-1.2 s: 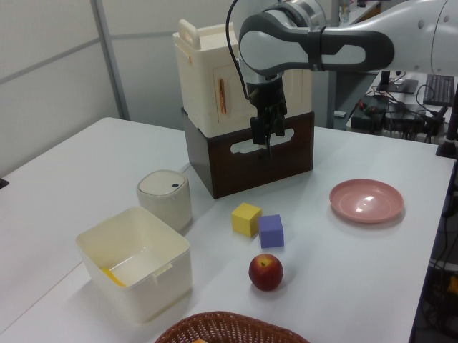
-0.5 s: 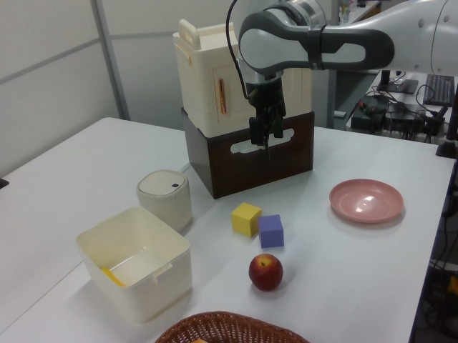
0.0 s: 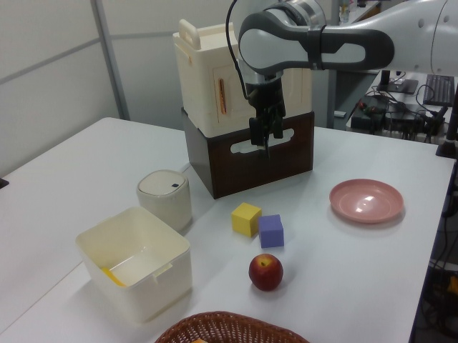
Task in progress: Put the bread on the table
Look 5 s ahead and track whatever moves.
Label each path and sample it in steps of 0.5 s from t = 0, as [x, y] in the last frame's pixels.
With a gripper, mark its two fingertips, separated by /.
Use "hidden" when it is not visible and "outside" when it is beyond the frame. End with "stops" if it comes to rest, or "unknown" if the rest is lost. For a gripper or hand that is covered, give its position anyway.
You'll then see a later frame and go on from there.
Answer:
bread with orange topping: [201, 342] [201, 342] [201, 342] [201, 342] [201, 342] [201, 342] [201, 342] hidden hidden [215, 313] [255, 234]
gripper: [279, 139]/[266, 158] [280, 146]/[268, 165] [273, 160]/[262, 180] [254, 197]/[239, 220] [239, 241]/[215, 267] [214, 286]/[179, 312] [208, 334]/outside outside outside [213, 296]/[212, 297] [253, 217]/[252, 218]

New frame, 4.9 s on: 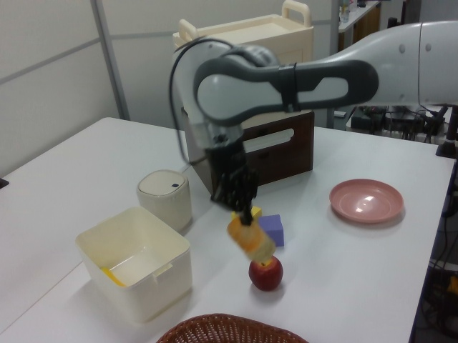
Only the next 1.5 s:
bread with orange topping: [251, 239] [277, 211] [326, 240] [328, 241]
gripper: [248, 225]/[247, 226] [273, 193]/[272, 195] [287, 171]/[270, 188] [281, 151]/[263, 169]

